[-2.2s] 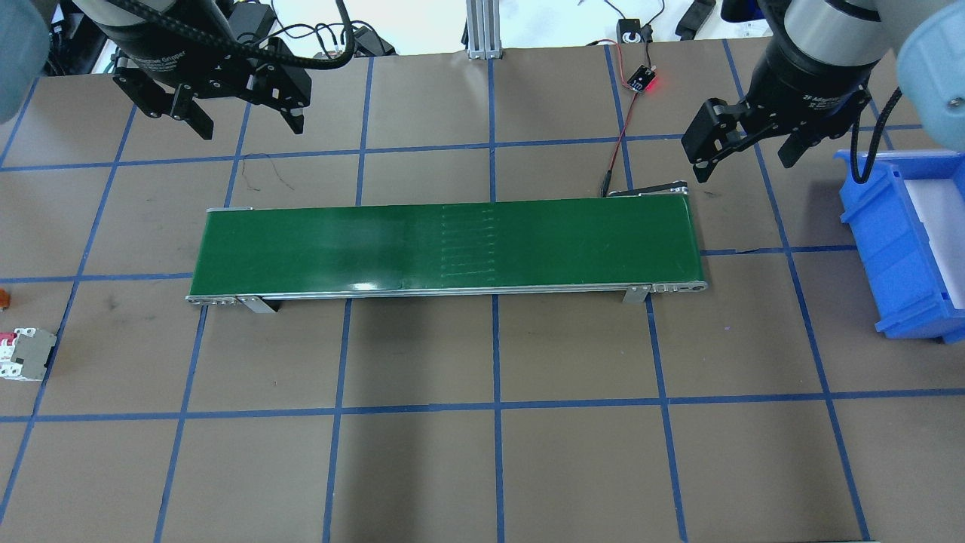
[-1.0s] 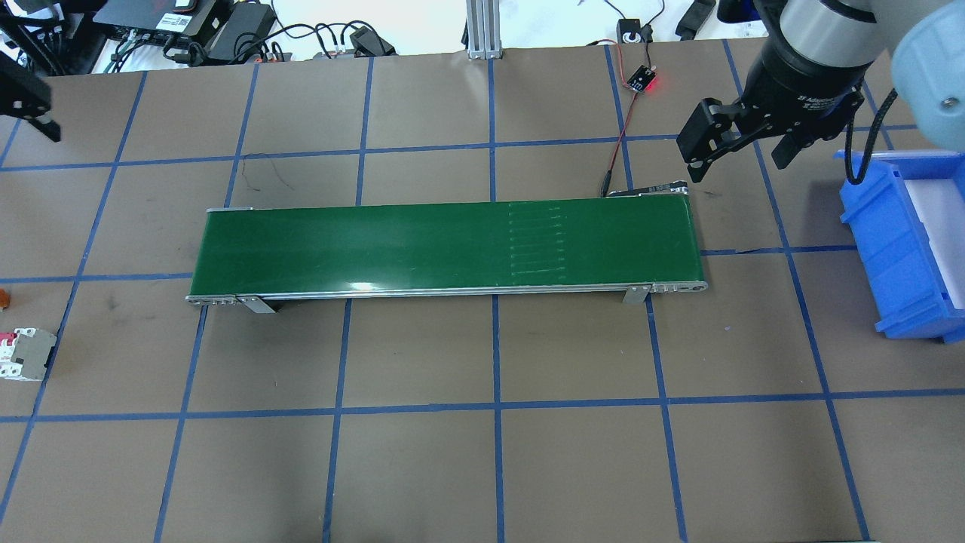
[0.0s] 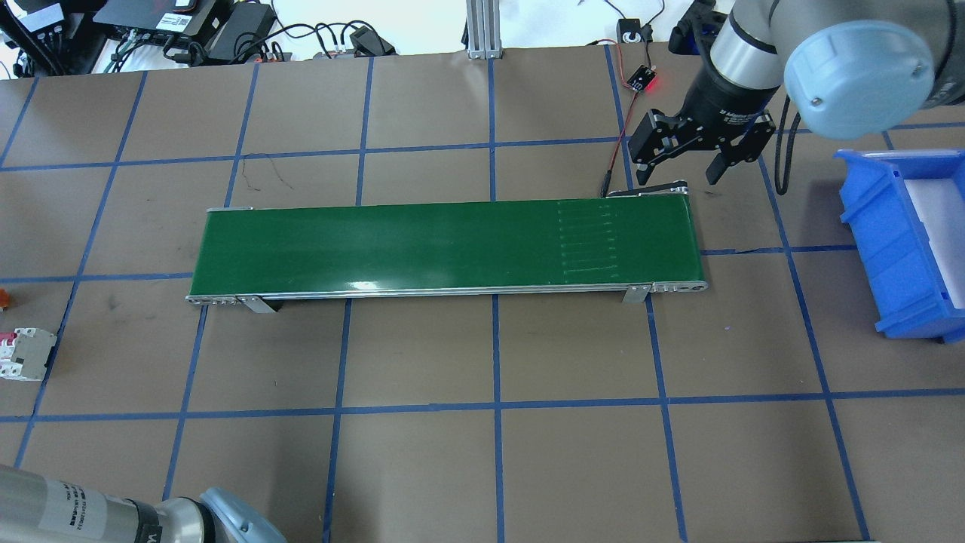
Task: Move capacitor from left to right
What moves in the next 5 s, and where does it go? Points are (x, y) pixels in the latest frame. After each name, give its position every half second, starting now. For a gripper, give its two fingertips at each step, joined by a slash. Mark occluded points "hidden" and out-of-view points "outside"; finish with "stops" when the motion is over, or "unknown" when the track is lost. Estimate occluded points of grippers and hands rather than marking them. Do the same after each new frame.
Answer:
black cylindrical capacitor: hidden hidden hidden hidden hidden hidden hidden hidden (152, 189) (204, 212) (231, 229)
robot's left gripper: outside outside outside outside outside outside outside (19, 185)/(44, 185) (156, 191)/(178, 191) (206, 216)/(227, 216) (218, 233)/(238, 231)
robot's right gripper: (641, 181)/(705, 181) (615, 201)/(674, 207) (610, 205)/(666, 212) (598, 206)/(652, 215) (600, 204)/(654, 212) (601, 201)/(656, 209) (603, 199)/(658, 208) (615, 189)/(672, 195) (618, 190)/(676, 197) (614, 194)/(671, 202) (600, 192)/(655, 202)

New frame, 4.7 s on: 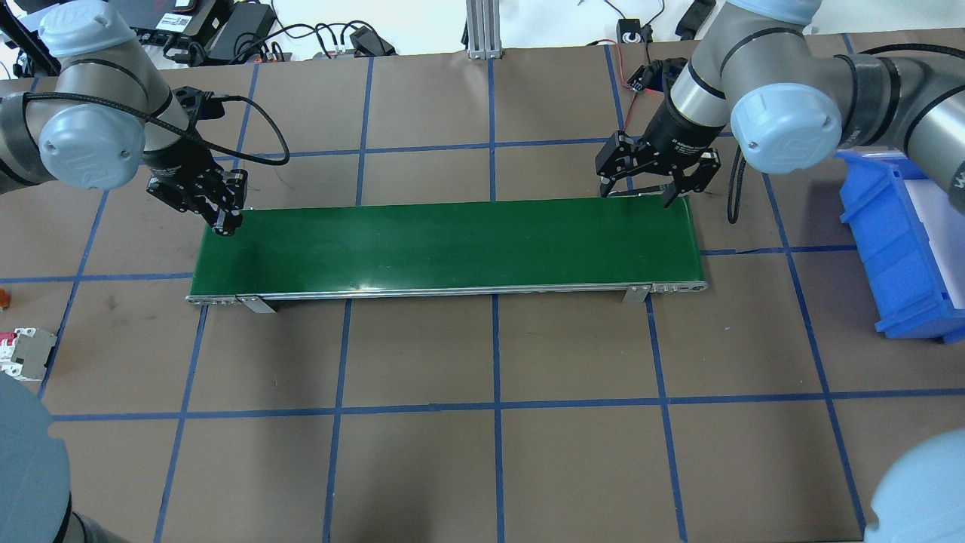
black cylindrical capacitor: (226, 222) (235, 235) (248, 240) (270, 240) (297, 239) (321, 238) (348, 238) (375, 237) (403, 236) (431, 235) (462, 234)
robot's left gripper: (212, 225)/(233, 225) (221, 237)/(241, 236) (233, 244)/(252, 242) (231, 250)/(264, 243) (233, 223)/(293, 213) (219, 155)/(298, 153) (195, 122)/(282, 120) (201, 121)/(285, 119) stops
robot's right gripper: (604, 193)/(660, 203) (600, 193)/(654, 201) (602, 198)/(656, 205) (601, 205)/(654, 212) (600, 218)/(653, 226) (600, 220)/(652, 227) (598, 206)/(650, 210) (587, 208)/(638, 209) (584, 202)/(636, 203) (580, 205)/(631, 208) (572, 211)/(623, 216)

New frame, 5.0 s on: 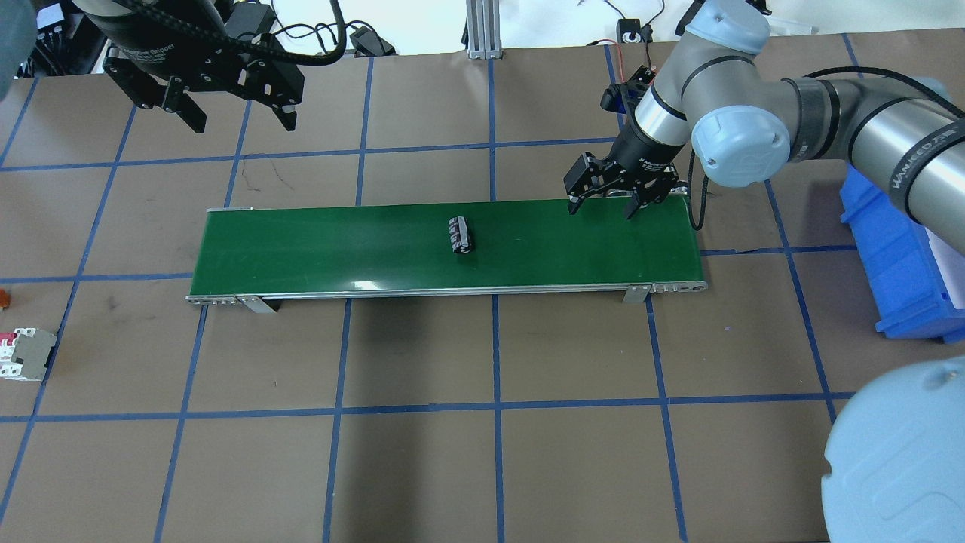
black cylindrical capacitor: (460, 234) (490, 234) (521, 232) (549, 231) (579, 230) (612, 232) (688, 211) (774, 185) (835, 166) hidden (953, 199)
robot's right gripper: (572, 210)/(623, 215) (569, 214)/(620, 220) (565, 216)/(615, 224) (559, 216)/(610, 226) (560, 221)/(610, 230) (598, 242)/(624, 243) (630, 225)/(651, 223) (708, 188)/(730, 184) (889, 171)/(915, 168) outside outside

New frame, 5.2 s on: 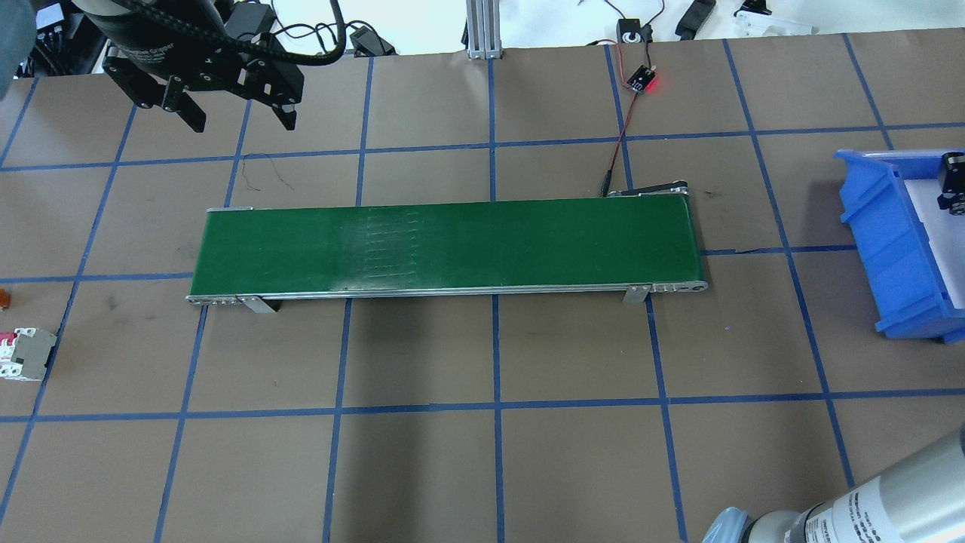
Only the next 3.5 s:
black cylindrical capacitor: (953, 199) (928, 217) (926, 226) hidden hidden hidden hidden hidden
robot's right gripper: (945, 204)/outside (910, 228)/(932, 228) (906, 235)/(935, 233) (944, 221)/outside (952, 173)/outside (841, 154)/(923, 154) (722, 170)/(800, 177) (705, 181)/(787, 189)

